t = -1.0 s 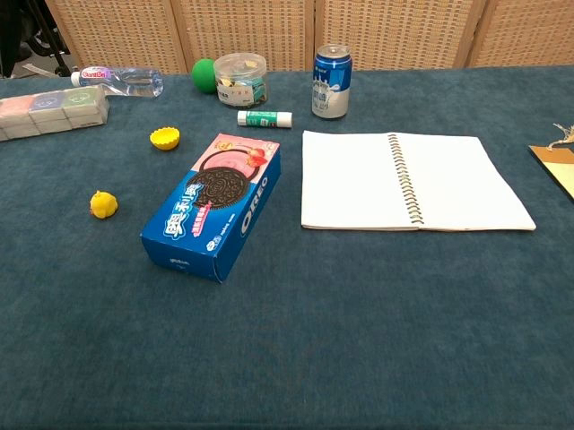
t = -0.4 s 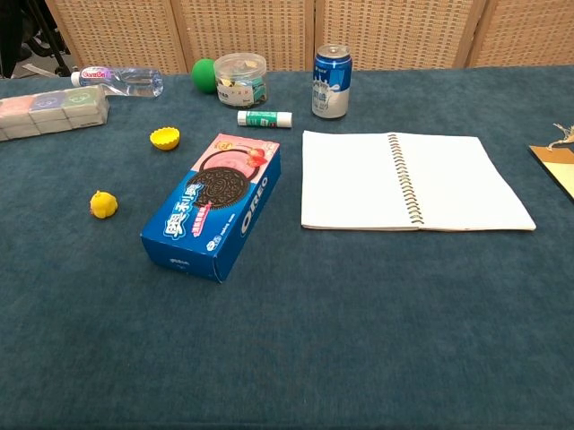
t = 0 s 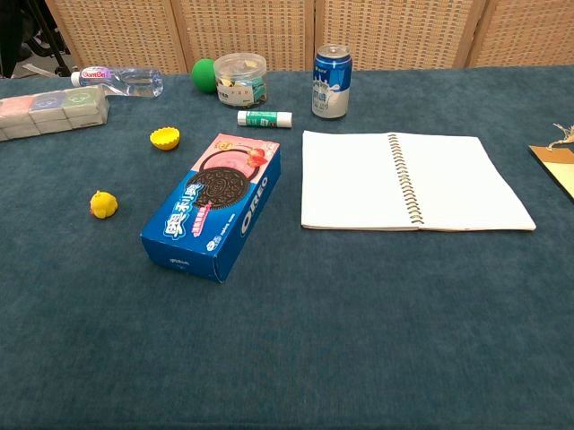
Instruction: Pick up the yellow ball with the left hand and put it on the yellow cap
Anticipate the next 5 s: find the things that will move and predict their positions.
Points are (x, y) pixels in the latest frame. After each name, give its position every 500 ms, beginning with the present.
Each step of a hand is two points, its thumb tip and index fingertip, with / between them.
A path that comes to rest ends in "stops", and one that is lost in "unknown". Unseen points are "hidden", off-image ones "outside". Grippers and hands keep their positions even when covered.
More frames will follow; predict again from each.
yellow chick-shaped ball: (103, 205) (103, 205) (103, 205) (103, 205) (103, 205) (103, 205) (103, 205) (103, 205) (104, 200) (97, 178) (112, 141)
left robot hand: outside outside outside (53, 183)/(70, 155) (64, 189)/(81, 163) (79, 200)/(95, 175) (88, 208)/(101, 184) (93, 212)/(104, 191) (98, 209)/(109, 188) (92, 187)/(102, 166) (108, 149)/(115, 129)

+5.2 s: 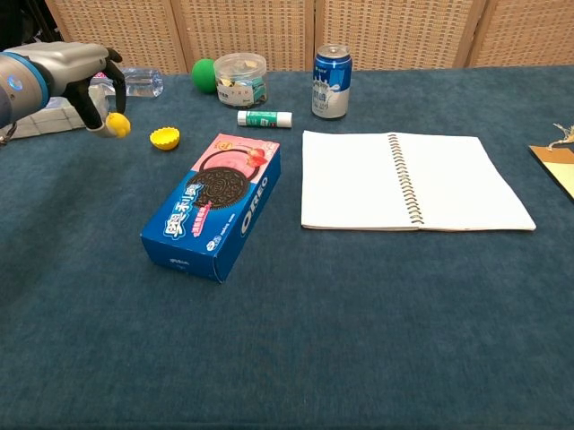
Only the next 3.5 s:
yellow chick-shaped ball: (117, 125) (142, 109) (153, 117) (162, 123) (162, 129) (162, 131) stops
left robot hand: (115, 133)/(120, 114) (140, 118)/(144, 98) (152, 126)/(156, 106) (161, 131)/(165, 112) (162, 136)/(165, 118) (161, 138)/(164, 113) (143, 119)/(152, 80) outside

